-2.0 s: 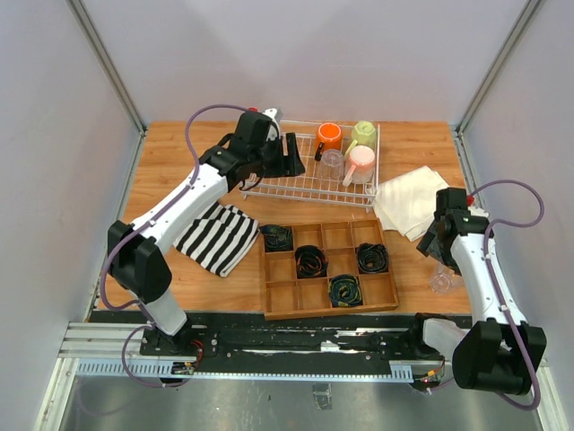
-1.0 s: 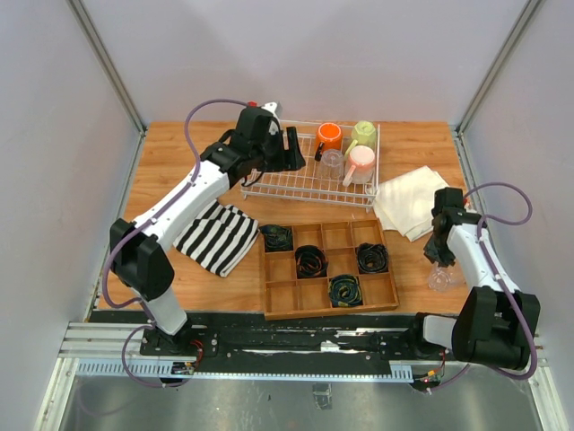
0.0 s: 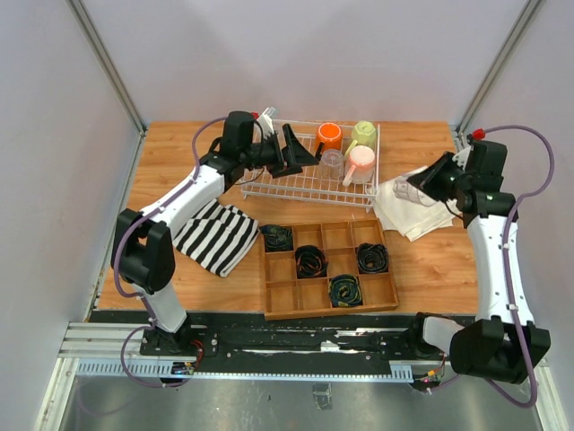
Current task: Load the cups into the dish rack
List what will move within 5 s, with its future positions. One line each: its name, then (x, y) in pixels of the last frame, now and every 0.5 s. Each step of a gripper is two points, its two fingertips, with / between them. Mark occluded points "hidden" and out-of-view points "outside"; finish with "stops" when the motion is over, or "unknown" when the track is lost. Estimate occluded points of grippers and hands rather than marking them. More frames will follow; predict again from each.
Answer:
clear plastic cup: (412, 189) (373, 164) (356, 164) (338, 164) (323, 164) (317, 146) (302, 122) (302, 134) (301, 138) (299, 141) (299, 142)
robot's left gripper: (302, 170)/(317, 161) (312, 179)/(318, 162) (317, 173)/(319, 153) (318, 172)/(319, 152) (318, 169)/(319, 153) (310, 145)/(317, 132) (294, 124)/(309, 116) (291, 133)/(310, 131) (283, 135)/(303, 136) (285, 141)/(304, 142) (287, 140)/(308, 142)
robot's right gripper: (410, 179)/(411, 180) (380, 156)/(380, 157) (350, 154)/(350, 154) (328, 154)/(328, 155) (328, 152)/(328, 154) (337, 155)/(339, 165) (361, 161)/(364, 170) (374, 162)/(377, 171) (378, 163)/(382, 171) stops

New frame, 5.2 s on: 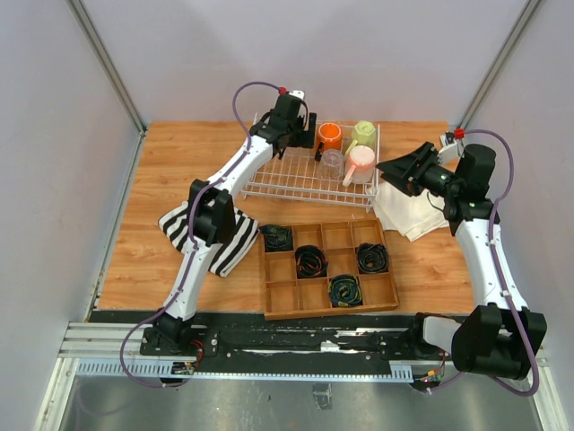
wooden compartment tray: (327, 268) (327, 268) (327, 268) (327, 268) (327, 268) (327, 268) (327, 268) (327, 268) (327, 267) (322, 257) (317, 248)
robot's left gripper: (285, 138)/(311, 140) (278, 117)/(307, 119) (243, 154)/(243, 153) (231, 185)/(231, 185) (243, 178)/(243, 178) (237, 173)/(237, 173) (248, 230)/(249, 230) (260, 264)/(260, 264) (272, 257)/(272, 257) (278, 230)/(278, 230) (256, 211)/(256, 211)
robot's right gripper: (378, 165)/(382, 174) (378, 191)/(383, 198) (363, 216)/(363, 216) (361, 202)/(362, 203) (360, 192)/(361, 193) (365, 182)/(365, 183) (351, 235)/(352, 235) (343, 260)/(344, 260) (337, 258)/(338, 258) (326, 247)/(326, 247) (324, 236)/(325, 236)

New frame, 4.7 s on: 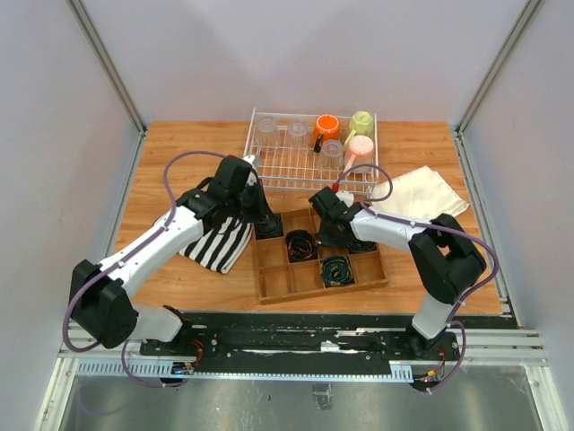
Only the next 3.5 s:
wooden compartment tray: (318, 251) (316, 245) (312, 241) stops
robot's left gripper: (272, 215)/(272, 215) (251, 211)/(251, 211) (234, 211)/(240, 210) (205, 164)/(234, 154) (184, 188)/(213, 179) (171, 226)/(200, 218) (176, 218)/(205, 215) (172, 210)/(201, 206)
robot's right gripper: (325, 243)/(325, 243) (324, 232)/(324, 232) (322, 226)/(322, 226) (337, 201)/(361, 205) (423, 186)/(461, 196) (418, 216)/(455, 223) (400, 235)/(431, 240) (392, 224)/(423, 224)

